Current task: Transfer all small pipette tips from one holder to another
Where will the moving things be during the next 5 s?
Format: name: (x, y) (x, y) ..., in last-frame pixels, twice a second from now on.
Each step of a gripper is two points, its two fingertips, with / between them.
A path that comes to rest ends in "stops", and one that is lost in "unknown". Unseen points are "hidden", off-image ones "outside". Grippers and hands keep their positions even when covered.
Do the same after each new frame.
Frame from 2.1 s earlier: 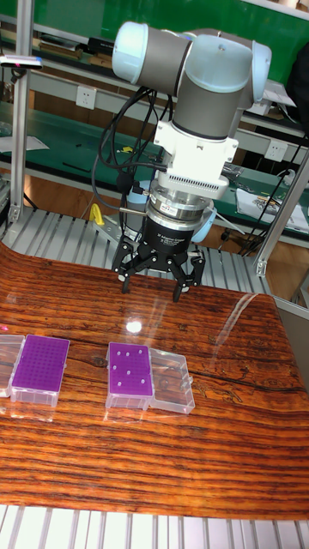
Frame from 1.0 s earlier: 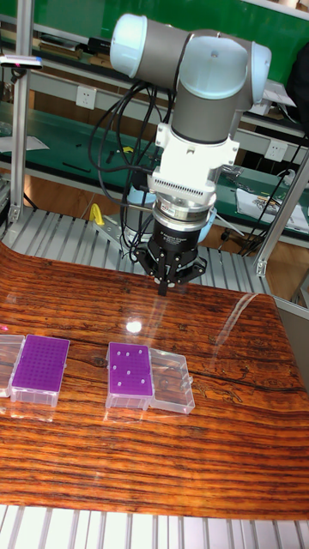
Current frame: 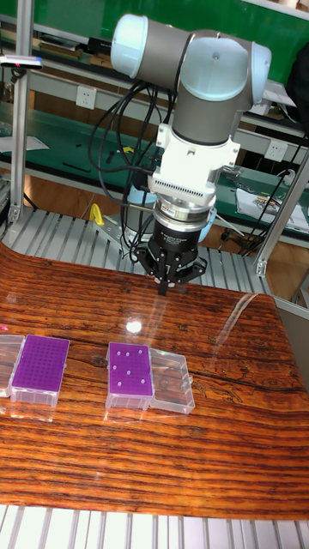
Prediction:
black two-finger gripper: (160, 294)/(164, 295) (155, 290)/(162, 292) (149, 292)/(165, 295) (139, 294)/(173, 300) (133, 297)/(172, 303) (137, 301)/(168, 306) (143, 301)/(161, 304) (147, 298)/(154, 300) (143, 303)/(156, 305) (141, 310)/(157, 312) (142, 324)/(158, 326)

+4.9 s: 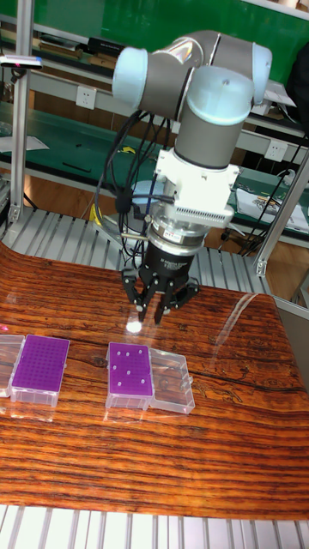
black two-finger gripper: (141, 321)/(157, 323) (147, 336)/(162, 337) (149, 343)/(163, 345) (151, 348)/(162, 349) (153, 347)/(157, 348) (151, 339)/(155, 340) (149, 330)/(153, 331) (153, 335)/(157, 336) (151, 339)/(155, 340) (145, 343)/(154, 344) (139, 346)/(155, 347)

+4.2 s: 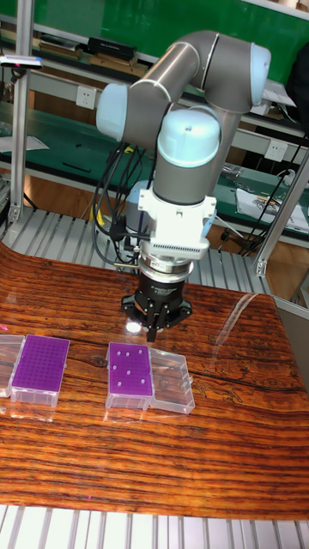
black two-finger gripper: (149, 341)/(153, 342) (143, 344)/(154, 345) (136, 347)/(156, 348) (129, 350)/(157, 352) (136, 352)/(145, 353) (132, 351)/(142, 353) (128, 351)/(139, 352) (128, 350)/(140, 352) (129, 350)/(141, 351) (130, 349)/(143, 351) (131, 349)/(144, 351)

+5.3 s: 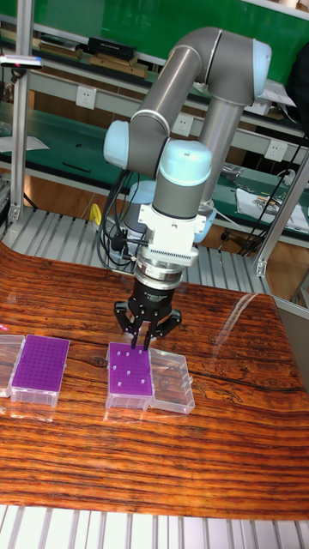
black two-finger gripper: (132, 348)/(145, 350) (132, 349)/(145, 351) (133, 350)/(145, 352) (133, 351)/(144, 353) (134, 352)/(143, 354) (135, 353)/(144, 355) stops

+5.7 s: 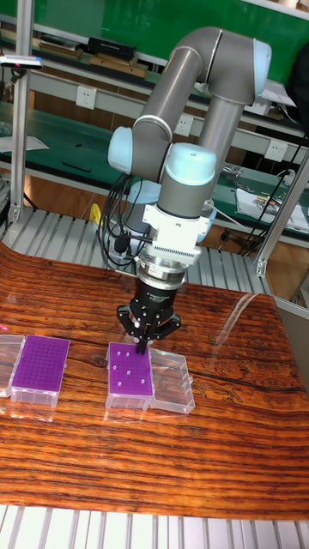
small clear pipette tip: (140, 356) (138, 351) (137, 347) (136, 343) (133, 339) (129, 335) (117, 334) (105, 332) (101, 329) (99, 327) (95, 326)
black two-finger gripper: (138, 353)/(142, 354) (136, 348)/(140, 350) (135, 344)/(140, 346) (134, 340)/(139, 342) (131, 337)/(136, 338) (126, 333)/(132, 334) (114, 331)/(120, 333) (102, 330)/(108, 331) (99, 328)/(104, 329) (97, 325)/(102, 327) (92, 324)/(98, 325)

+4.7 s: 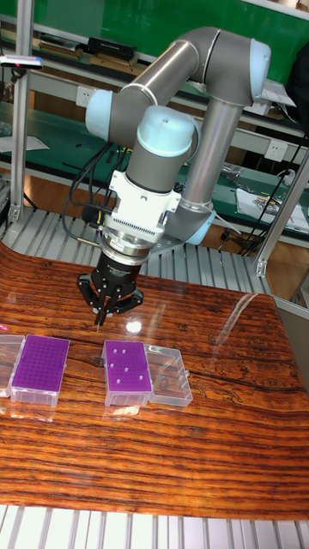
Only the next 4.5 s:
small clear pipette tip: (98, 326) (92, 325) (78, 326) (63, 326) (55, 330) (52, 336) (48, 342) (48, 345) (49, 347) (51, 349)
black two-finger gripper: (96, 324)/(101, 326) (90, 323)/(95, 325) (75, 324)/(81, 325) (61, 324)/(66, 326) (53, 328)/(58, 329) (49, 333)/(55, 335) (45, 339)/(51, 340) (45, 342)/(51, 344) (47, 344)/(53, 346) (49, 346)/(54, 348)

